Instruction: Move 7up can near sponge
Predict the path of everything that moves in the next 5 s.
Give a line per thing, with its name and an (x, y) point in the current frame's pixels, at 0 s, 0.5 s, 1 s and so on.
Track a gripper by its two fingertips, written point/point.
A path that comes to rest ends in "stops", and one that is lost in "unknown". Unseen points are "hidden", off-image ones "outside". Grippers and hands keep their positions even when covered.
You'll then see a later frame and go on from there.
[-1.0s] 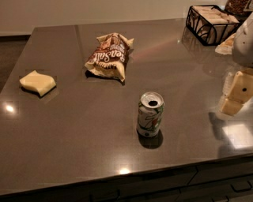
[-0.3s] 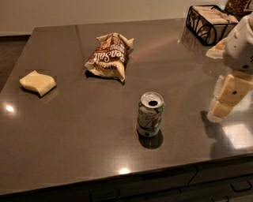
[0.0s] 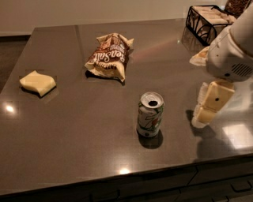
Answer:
7up can: (150, 114) (150, 114) (150, 114) (150, 114) (150, 114) (138, 103) (120, 97) (104, 95) (90, 95) (70, 94) (50, 93)
robot gripper with beige fingers: (196, 124)/(191, 61) (177, 131)/(170, 69) (161, 138)/(152, 77) (150, 133)/(144, 86) (143, 121)/(140, 96) (130, 110)/(127, 85) (113, 104)/(109, 80) (96, 103)/(93, 78) (81, 104)/(77, 79) (59, 101)/(57, 77) (38, 98)/(37, 75)

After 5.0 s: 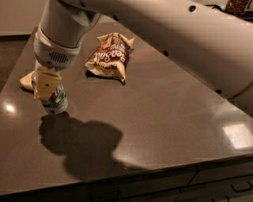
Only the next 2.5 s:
7up can: (50, 93) (45, 89) (46, 86) (49, 85) stops
robot gripper with beige fingers: (38, 98)/(37, 75) (33, 94)/(32, 72) (34, 92)/(34, 70) (39, 91)/(38, 69) (41, 94)/(39, 65) (42, 98)/(40, 62)

